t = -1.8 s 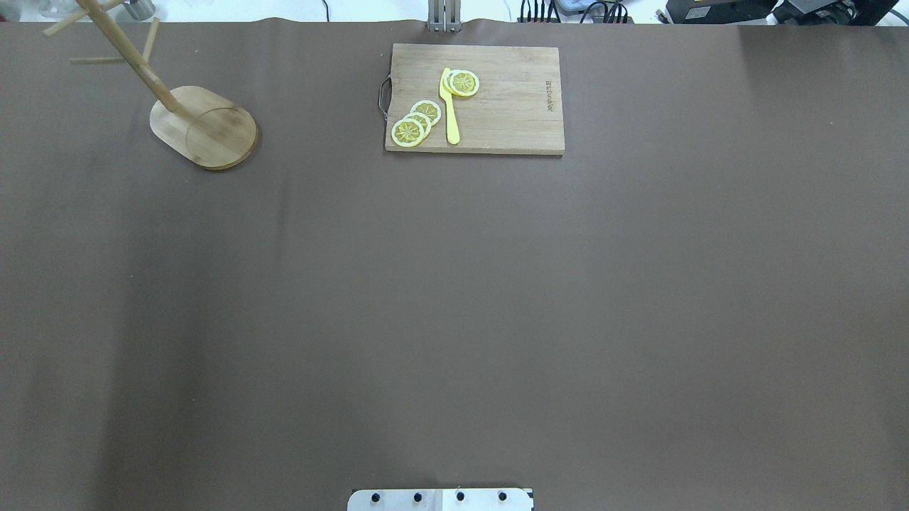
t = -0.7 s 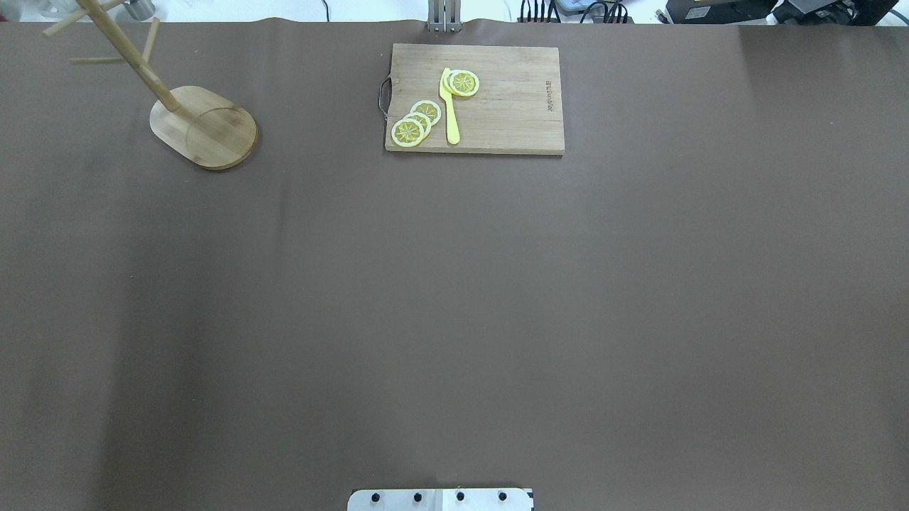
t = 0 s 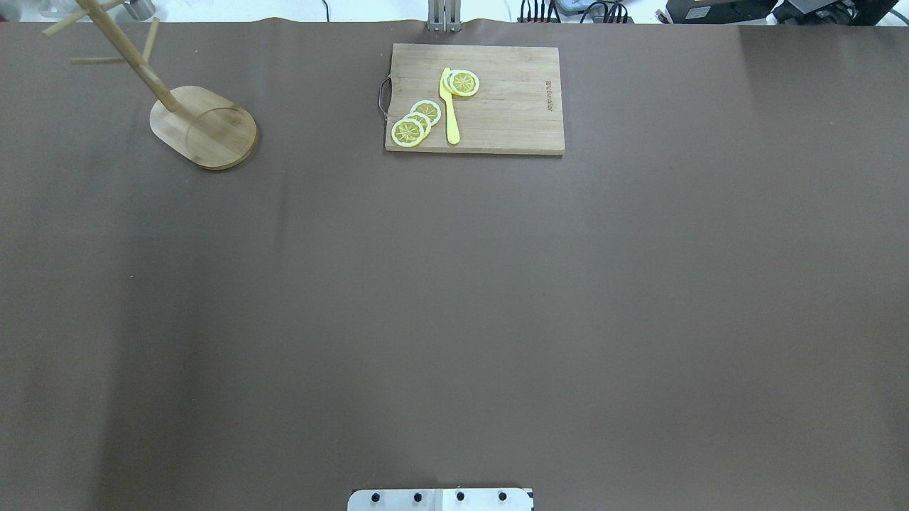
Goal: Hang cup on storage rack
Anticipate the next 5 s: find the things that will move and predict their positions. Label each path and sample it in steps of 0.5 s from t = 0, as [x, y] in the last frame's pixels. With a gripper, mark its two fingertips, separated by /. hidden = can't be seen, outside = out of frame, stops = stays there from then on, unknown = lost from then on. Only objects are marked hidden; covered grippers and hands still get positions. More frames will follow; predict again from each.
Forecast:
blue mug with yellow interior: hidden hidden hidden [902, 172] [831, 161] [748, 157] [644, 174] [557, 213] [483, 233] hidden hidden
robot's right gripper: outside outside outside outside [880, 155]/[882, 156] [792, 162]/[794, 163] [675, 180]/[677, 181] [585, 221]/[587, 222] [516, 245]/[518, 247] [464, 269]/[466, 271] [457, 283]/[458, 285]

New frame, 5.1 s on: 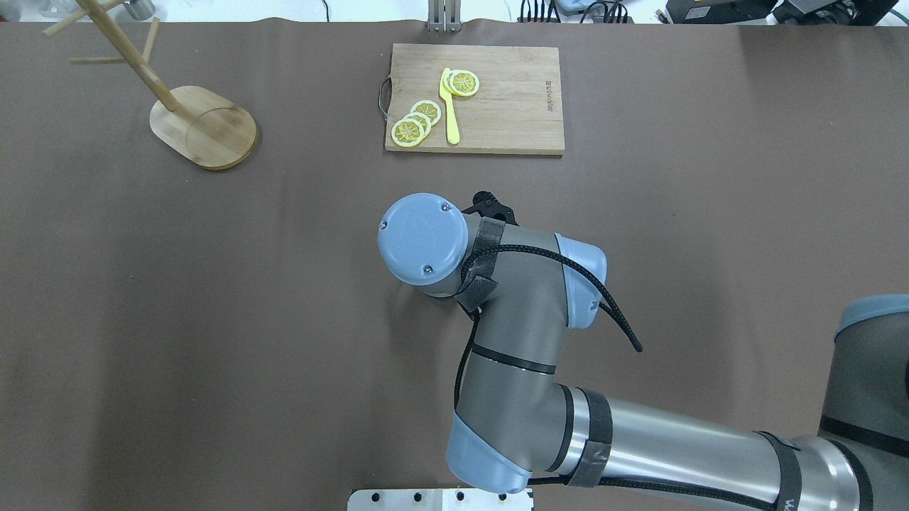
robot's left gripper: outside outside outside outside outside outside [36, 158]/[70, 187] [170, 185]/[206, 213] [284, 220]/[320, 247] [337, 230]/[374, 257] [361, 238]/[398, 266]
robot's right gripper: [456, 284]/[457, 286] [449, 275]/[460, 288] [450, 232]/[490, 271] [523, 177]/[574, 210] [613, 142]/[672, 160] [757, 125]/[821, 128] outside outside outside outside outside

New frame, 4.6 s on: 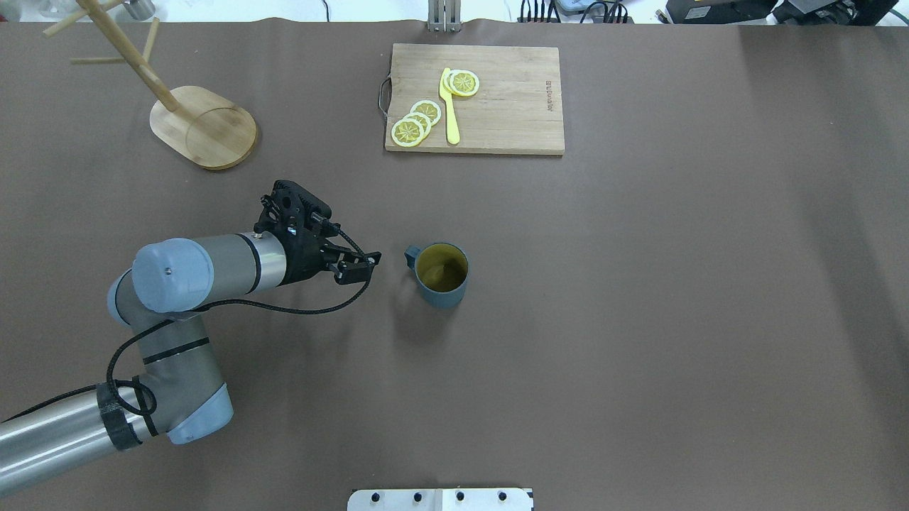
blue mug with yellow interior: [440, 275] [440, 275] [440, 275] [441, 275] [445, 274] [449, 274] [455, 277] [456, 278] [459, 274] [461, 271] [457, 248]
robot's left gripper: [342, 230]/[378, 257] [362, 240]/[399, 267] [370, 254]/[405, 281] [390, 257]/[412, 275] [401, 256]/[420, 271] [407, 255]/[425, 269] [415, 258]/[432, 271] [423, 260]/[433, 268] [428, 260]/[434, 265] [431, 259]/[433, 260] [435, 248]/[436, 248]

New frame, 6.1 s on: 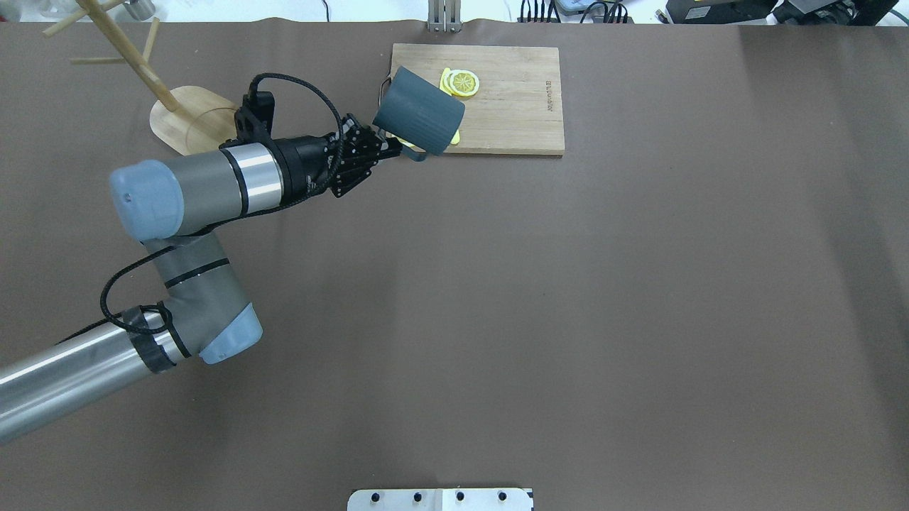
blue mug with yellow interior: [419, 112] [373, 73] [325, 34] [263, 15] [207, 3] [184, 1] [170, 2] [156, 5] [145, 9] stops
robot's left gripper: [398, 147]/[399, 145] [358, 98]/[358, 96] [325, 84]/[325, 82] [273, 63]/[272, 60] [220, 28]/[219, 25] [201, 29]/[199, 27] [189, 28]/[187, 26] [171, 40]/[170, 38] [164, 49]/[163, 46] [160, 54]/[158, 52] [162, 63]/[154, 47]

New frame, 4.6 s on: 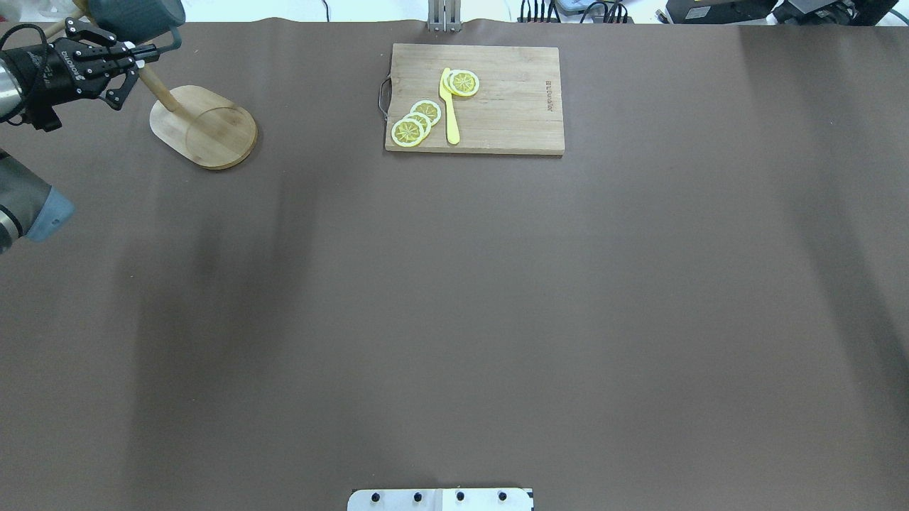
robot's left gripper: [159, 54]/[158, 52] [164, 66]/[152, 44] [164, 84]/[135, 28] [153, 86]/[121, 25] [135, 90]/[98, 20] [106, 134]/[74, 67] [51, 165]/[36, 141] outside/[10, 183] outside outside outside

